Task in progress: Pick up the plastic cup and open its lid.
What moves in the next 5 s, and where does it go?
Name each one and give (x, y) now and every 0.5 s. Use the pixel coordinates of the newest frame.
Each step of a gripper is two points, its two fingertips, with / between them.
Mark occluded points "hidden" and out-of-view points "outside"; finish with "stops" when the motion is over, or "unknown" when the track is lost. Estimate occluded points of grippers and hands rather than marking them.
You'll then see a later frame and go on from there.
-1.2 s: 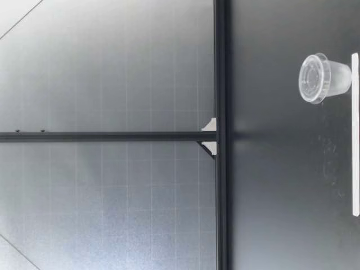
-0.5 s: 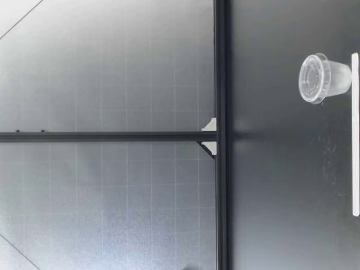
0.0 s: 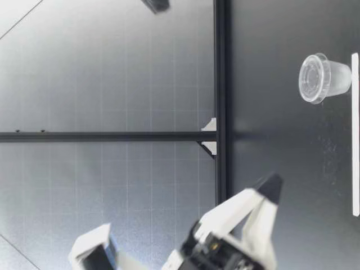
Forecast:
clear plastic cup with lid: (325, 78) (325, 78) (325, 78) (325, 78) (325, 78) (326, 81) (326, 84) (306, 86) (203, 93) (118, 117) (126, 116)
robot's left gripper: (269, 186)/(269, 186) (271, 160)/(284, 162) (296, 127)/(330, 127) (305, 108)/(340, 103) (308, 99)/(344, 92) (307, 95)/(342, 87) (318, 89)/(344, 83) (318, 85)/(335, 81) (198, 97)/(201, 94) (128, 119)/(125, 120) (135, 118)/(132, 119)
robot's right gripper: (141, 0)/(141, 0) (208, 42)/(208, 42) (236, 55)/(236, 55) (260, 59)/(260, 59) (277, 57)/(277, 57) (296, 49)/(296, 49) (304, 61)/(304, 61) (261, 53)/(261, 53) (79, 22)/(79, 22) (104, 42)/(60, 55) (126, 78)/(74, 88)

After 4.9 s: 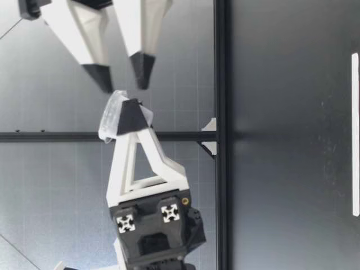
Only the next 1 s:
clear plastic cup with lid: (124, 116) (134, 116) (145, 115)
robot's left gripper: (135, 118)/(132, 118) (136, 118)/(133, 118) (158, 115)/(157, 116)
robot's right gripper: (133, 75)/(81, 87) (118, 81)/(66, 88) (75, 65)/(29, 64)

